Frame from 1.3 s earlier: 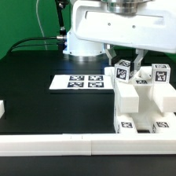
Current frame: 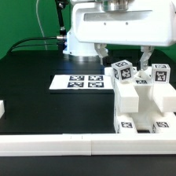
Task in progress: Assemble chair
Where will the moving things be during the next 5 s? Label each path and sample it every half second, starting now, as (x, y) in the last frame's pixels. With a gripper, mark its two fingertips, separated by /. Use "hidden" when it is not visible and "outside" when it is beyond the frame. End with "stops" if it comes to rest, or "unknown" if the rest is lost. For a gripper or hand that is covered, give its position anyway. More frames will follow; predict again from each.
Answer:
gripper: (110, 65)/(139, 69) (106, 68)/(141, 67) (112, 69)/(142, 68) (119, 68)/(133, 69) (121, 68)/(128, 70) (115, 66)/(136, 71) (107, 69)/(141, 70) (111, 73)/(140, 72) (118, 72)/(132, 72) (121, 72)/(129, 74) (113, 71)/(136, 75)

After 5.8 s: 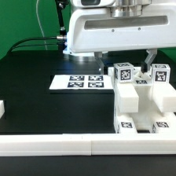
gripper: (108, 73)/(143, 72) (118, 73)/(133, 73) (120, 72)/(130, 74) (118, 71)/(132, 76) (109, 73)/(141, 76) (106, 74)/(140, 73) (112, 75)/(134, 75) (120, 74)/(132, 76) (121, 75)/(128, 78) (108, 73)/(137, 78) (106, 75)/(140, 75)

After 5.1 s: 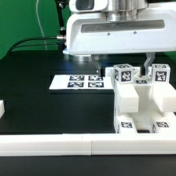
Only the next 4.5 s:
gripper: (106, 76)/(141, 75) (116, 76)/(131, 76) (119, 76)/(130, 78) (124, 75)/(127, 79) (120, 73)/(130, 80) (111, 74)/(141, 78) (108, 76)/(141, 78) (118, 76)/(130, 78) (122, 75)/(125, 79) (124, 74)/(123, 80)

